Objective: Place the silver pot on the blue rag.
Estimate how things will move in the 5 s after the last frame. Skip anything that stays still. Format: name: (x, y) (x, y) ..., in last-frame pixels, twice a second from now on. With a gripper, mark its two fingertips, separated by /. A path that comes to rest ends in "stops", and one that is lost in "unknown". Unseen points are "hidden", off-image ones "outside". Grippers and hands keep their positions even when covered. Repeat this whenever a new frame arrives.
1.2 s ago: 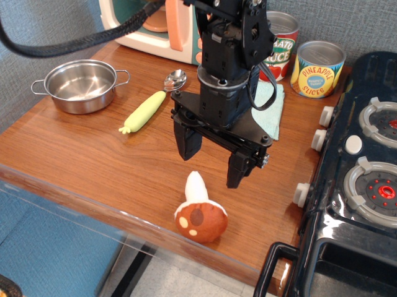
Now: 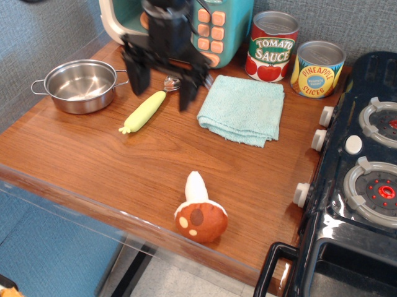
silver pot: (81, 87) (81, 87) (81, 87) (73, 90) (60, 95) (112, 86) (165, 76) (211, 75) (222, 94) (225, 99) (228, 104)
black robot gripper: (140, 93)/(185, 110) (104, 77)/(142, 89) (74, 87)/(109, 97) (71, 99)/(98, 110) (81, 105)/(94, 116) (136, 92)/(147, 104) (190, 79)/(200, 92) (236, 75)/(245, 89) (243, 95)/(257, 107) (236, 91)/(265, 106) (230, 88)/(272, 105)

